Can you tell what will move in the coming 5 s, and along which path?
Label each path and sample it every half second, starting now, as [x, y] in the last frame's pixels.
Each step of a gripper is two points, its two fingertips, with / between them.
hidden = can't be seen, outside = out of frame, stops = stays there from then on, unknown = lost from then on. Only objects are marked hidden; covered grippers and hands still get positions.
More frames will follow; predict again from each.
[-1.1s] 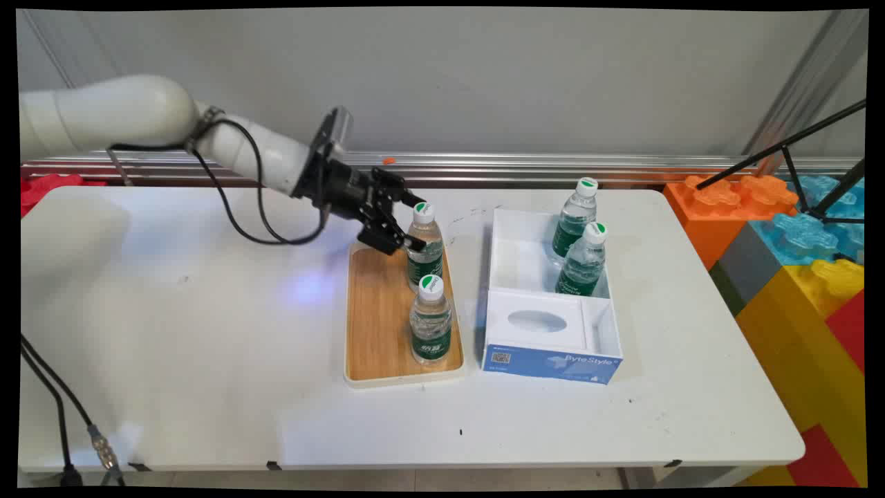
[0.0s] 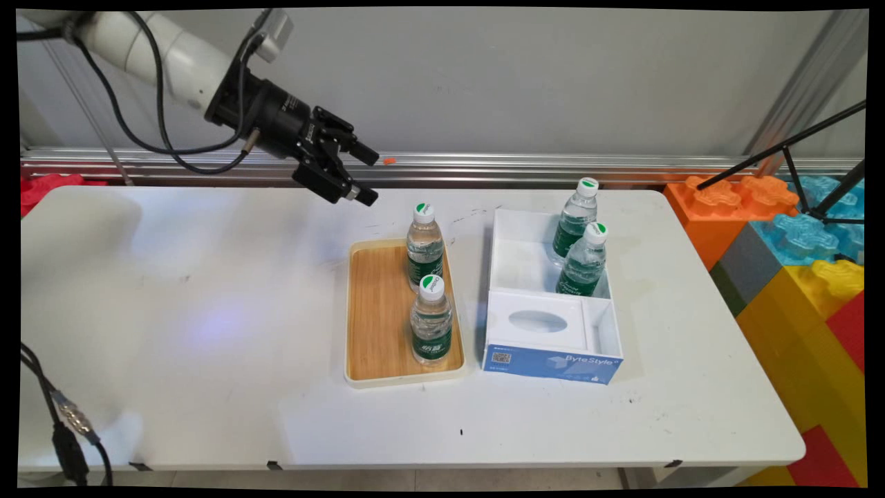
water bottle with green label: [582, 264] [582, 264] [582, 264] [582, 264] [582, 264] [582, 264] [582, 264] [581, 263] [582, 255] [587, 224] [587, 192]
black two-finger gripper: [373, 199]/[375, 159] [424, 217]/[424, 183] [475, 235]/[474, 206] [524, 253]/[522, 229] [550, 265]/[547, 238] [574, 277]/[571, 246] [580, 278]/[577, 247] [585, 280]/[582, 248] [592, 271]/[588, 240] [603, 236]/[596, 209] [607, 200]/[598, 175]

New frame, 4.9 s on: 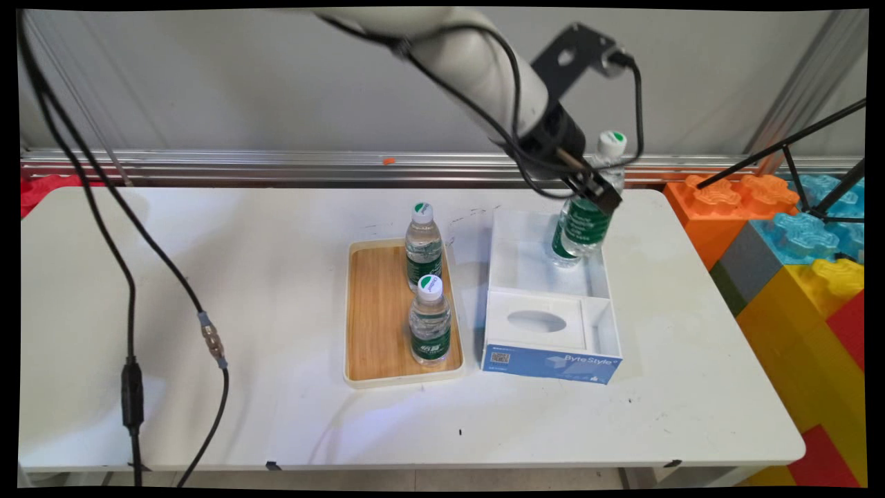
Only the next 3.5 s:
water bottle with green label: [592, 198] [552, 154] [455, 140] [403, 175] [351, 211] [343, 244] [359, 272] [366, 285]
black two-finger gripper: [613, 206]/[603, 181] [567, 164]/[561, 139] [469, 152]/[466, 127] [412, 188]/[412, 158] [356, 224]/[358, 190] [346, 257]/[348, 221] [362, 285]/[363, 249] [369, 299]/[371, 263]

